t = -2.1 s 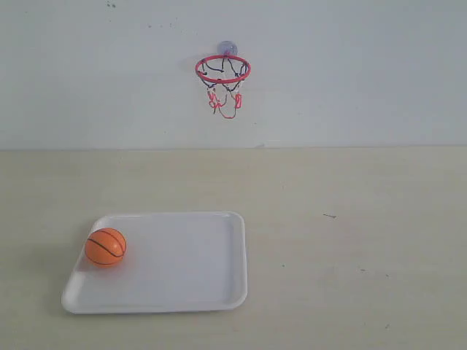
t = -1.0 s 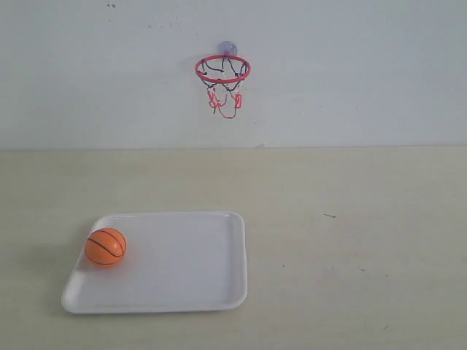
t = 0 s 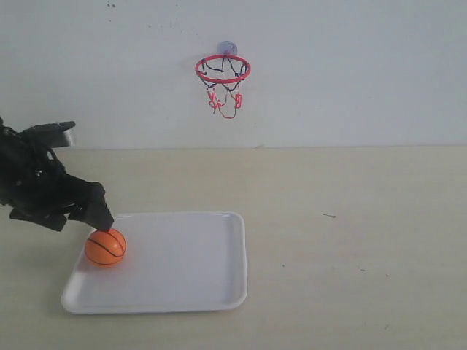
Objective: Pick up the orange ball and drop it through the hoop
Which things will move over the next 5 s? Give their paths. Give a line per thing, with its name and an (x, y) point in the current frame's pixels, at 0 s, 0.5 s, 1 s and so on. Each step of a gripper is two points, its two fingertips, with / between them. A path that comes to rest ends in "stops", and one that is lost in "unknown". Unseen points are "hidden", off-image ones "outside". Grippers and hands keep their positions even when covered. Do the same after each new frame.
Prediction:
small orange basketball: (105, 247) (101, 248) (106, 249) (118, 201) (156, 94) (189, 41) (212, 35) (210, 29) (238, 62) (284, 117) (329, 173)
robot's left gripper: (65, 226)/(110, 226) (89, 237)/(130, 248) (91, 248)/(124, 258) (100, 226)/(129, 234) (141, 59)/(169, 62) (186, 55)/(210, 52) (202, 39)/(225, 38) (201, 31)/(225, 31) (198, 30)/(226, 30) (184, 48)/(204, 48) (132, 113)/(134, 112)

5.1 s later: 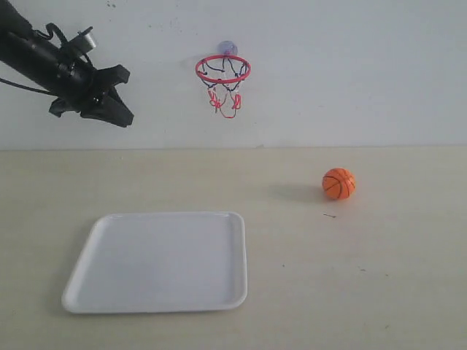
small orange basketball: (339, 184) (395, 199) (432, 194) (442, 198) (446, 205) (449, 211) (447, 207) (445, 201) stops
robot's left gripper: (131, 123)/(132, 122) (92, 236)/(94, 235) outside (87, 328)/(87, 328) (20, 346)/outside outside stops

